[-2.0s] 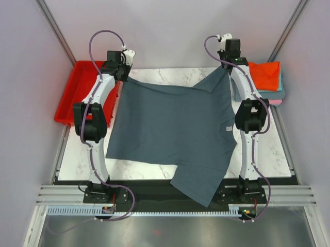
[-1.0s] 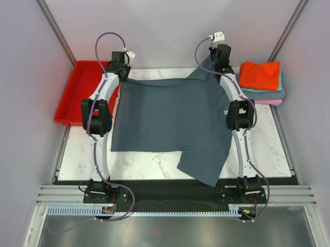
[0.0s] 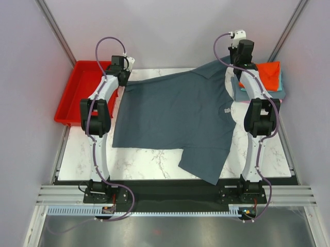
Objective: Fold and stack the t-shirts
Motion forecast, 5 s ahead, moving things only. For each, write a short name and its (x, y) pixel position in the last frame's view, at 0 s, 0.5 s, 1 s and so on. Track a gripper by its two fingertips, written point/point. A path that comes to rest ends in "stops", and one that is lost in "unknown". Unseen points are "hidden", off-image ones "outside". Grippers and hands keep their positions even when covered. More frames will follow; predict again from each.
dark blue-grey t-shirt: (180, 117) (179, 120) (179, 122) (179, 124) (179, 126) stops
robot's left gripper: (123, 83)/(123, 83) (120, 78)/(120, 78) (121, 82)/(121, 82) (121, 90)/(121, 90) (121, 97)/(121, 97) (121, 104)/(121, 104) (121, 114)/(121, 114) (115, 102)/(130, 108) (132, 109)/(144, 114) (133, 115)/(145, 118) (127, 115)/(140, 117)
robot's right gripper: (235, 55)/(235, 55) (230, 69)/(230, 69) (234, 69)/(234, 69) (236, 83)/(236, 83) (236, 89)/(236, 89) (234, 102)/(234, 102) (231, 105)/(231, 105) (231, 107)/(231, 107) (230, 107)/(230, 107) (228, 103)/(228, 103) (229, 104)/(229, 104)

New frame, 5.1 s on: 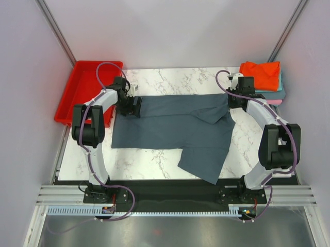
robot's right gripper: (229, 104)/(229, 104) (223, 101)/(234, 97) (207, 124)/(211, 120) (207, 123)/(210, 120) (206, 112)/(206, 112) (199, 123)/(199, 123) (205, 119)/(205, 119) (205, 105)/(209, 102) (205, 104)/(208, 101) (200, 119)/(203, 117) (200, 117)/(203, 115)

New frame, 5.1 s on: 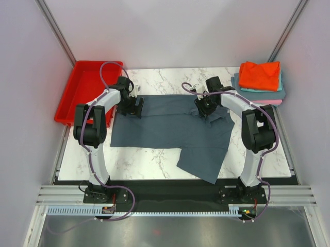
robot's right gripper: (200, 117)/(202, 115) (201, 114)/(201, 114) (193, 116)/(197, 113) (199, 118)/(203, 114) (201, 116)/(201, 116) (198, 114)/(198, 114) (198, 119)/(202, 114) (196, 117)/(199, 112) (197, 114)/(197, 114) (191, 109)/(191, 109) (203, 122)/(206, 122)

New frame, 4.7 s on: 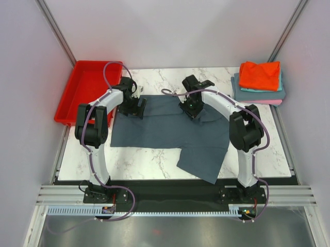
robot's right gripper: (191, 120)/(194, 117) (213, 116)/(216, 116) (217, 114)/(219, 116) (222, 114)/(225, 115) (220, 113)/(222, 114) (225, 113)/(225, 113) (231, 111)/(231, 111) (235, 110)/(238, 111) (223, 119)/(227, 121) (216, 124)/(219, 125) (214, 124)/(216, 125)

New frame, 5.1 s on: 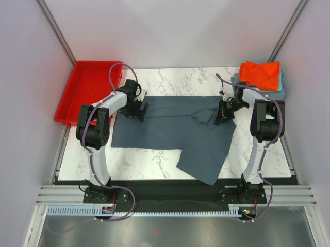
dark blue-grey t-shirt: (179, 129) (179, 129) (179, 129) (179, 129) (179, 128) (178, 126) (180, 119) (181, 114) stops
robot's left gripper: (129, 117)/(143, 121) (129, 116)/(143, 121) (129, 116)/(143, 121) (130, 116)/(143, 121) (126, 110)/(140, 114) (123, 105)/(137, 109) (125, 101)/(138, 105) (125, 98)/(139, 103) (130, 99)/(144, 105) (132, 112)/(146, 116) (132, 113)/(146, 117)
robot's right gripper: (214, 123)/(214, 123) (221, 123)/(221, 123) (228, 130)/(228, 130) (231, 104)/(236, 104) (229, 107)/(233, 108) (232, 103)/(232, 103) (229, 92)/(229, 92) (228, 86)/(233, 85) (219, 83)/(225, 81) (204, 117)/(207, 115) (202, 118)/(205, 116)

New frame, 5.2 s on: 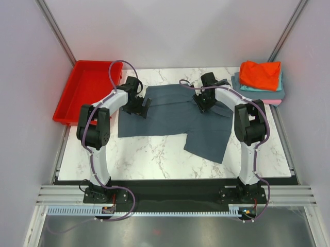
dark blue-grey t-shirt: (181, 114) (181, 114) (181, 114) (181, 114) (181, 114) (181, 114) (181, 113) (181, 109) stops
robot's left gripper: (132, 113)/(146, 118) (132, 115)/(146, 119) (132, 115)/(146, 119) (133, 115)/(146, 119) (128, 102)/(142, 105) (124, 103)/(138, 107) (124, 103)/(137, 106) (124, 97)/(137, 101) (134, 87)/(148, 93) (131, 108)/(145, 115) (129, 124)/(142, 130)
robot's right gripper: (201, 112)/(205, 110) (203, 108)/(204, 107) (199, 110)/(199, 110) (196, 117)/(199, 116) (230, 84)/(234, 84) (224, 90)/(227, 90) (226, 90)/(226, 90) (230, 85)/(230, 85) (232, 80)/(239, 79) (226, 107)/(229, 106) (222, 111)/(225, 110)

